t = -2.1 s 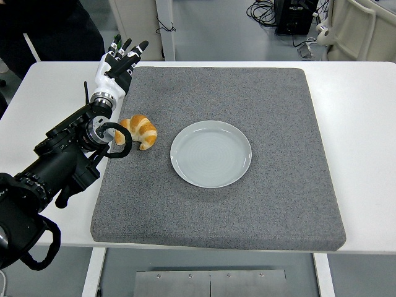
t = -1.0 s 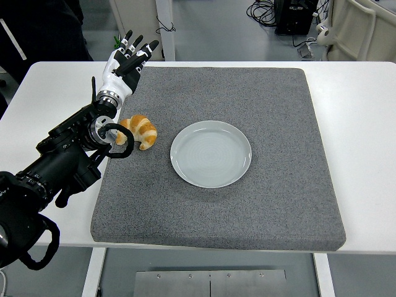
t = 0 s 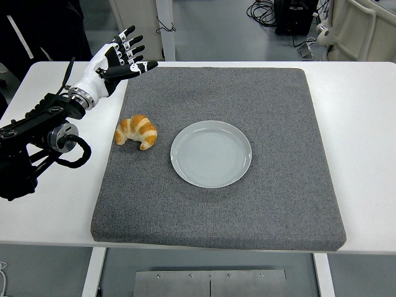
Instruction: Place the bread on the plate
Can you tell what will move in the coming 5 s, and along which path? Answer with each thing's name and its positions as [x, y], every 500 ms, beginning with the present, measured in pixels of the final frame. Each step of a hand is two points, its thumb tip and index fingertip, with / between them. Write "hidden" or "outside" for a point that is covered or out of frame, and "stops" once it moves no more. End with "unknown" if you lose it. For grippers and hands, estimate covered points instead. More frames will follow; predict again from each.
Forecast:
croissant: [137, 131] [137, 131] [137, 131] [137, 131] [137, 131] [137, 131] [137, 131] [137, 131] [138, 131] [139, 130] [139, 107]
white and black robot hand: [157, 64]/[134, 27] [149, 87]/[135, 36] [145, 111]/[147, 52] [139, 128]/[152, 72] [132, 138]/[150, 85] [128, 140]/[148, 90] [134, 143]/[154, 94] [136, 143]/[155, 95] [141, 143]/[160, 99] [144, 142]/[159, 116] [144, 119]/[157, 101]

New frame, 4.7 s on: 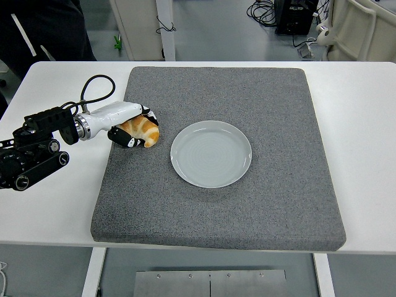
croissant: [139, 130] [139, 94] [136, 59] [149, 37] [186, 40] [216, 56] [219, 91] [219, 116] [220, 124] [216, 133] [211, 141]
white and black robot hand: [144, 142]/[158, 124] [144, 107]/[157, 88] [142, 72]/[156, 51] [155, 52]/[172, 29] [190, 55]/[211, 32] [219, 72]/[242, 49] [221, 106]/[243, 86] [222, 129]/[243, 112] [223, 136]/[243, 120] [218, 144]/[238, 129] [213, 151]/[232, 136]

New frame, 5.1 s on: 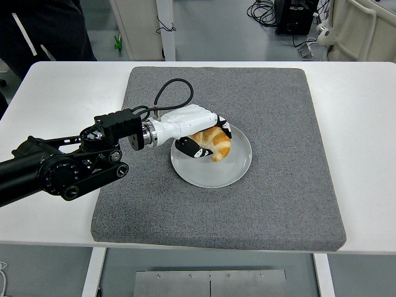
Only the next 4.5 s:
croissant: [210, 142] [209, 146] [211, 151] stops
white and black robot hand: [212, 152]/[231, 137] [212, 156]/[231, 141] [214, 161]/[232, 147] [214, 162]/[234, 145] [215, 165]/[243, 136] [217, 163]/[252, 125] [221, 132]/[250, 75] [221, 75]/[230, 8] [201, 39]/[186, 1] [180, 18]/[152, 0]

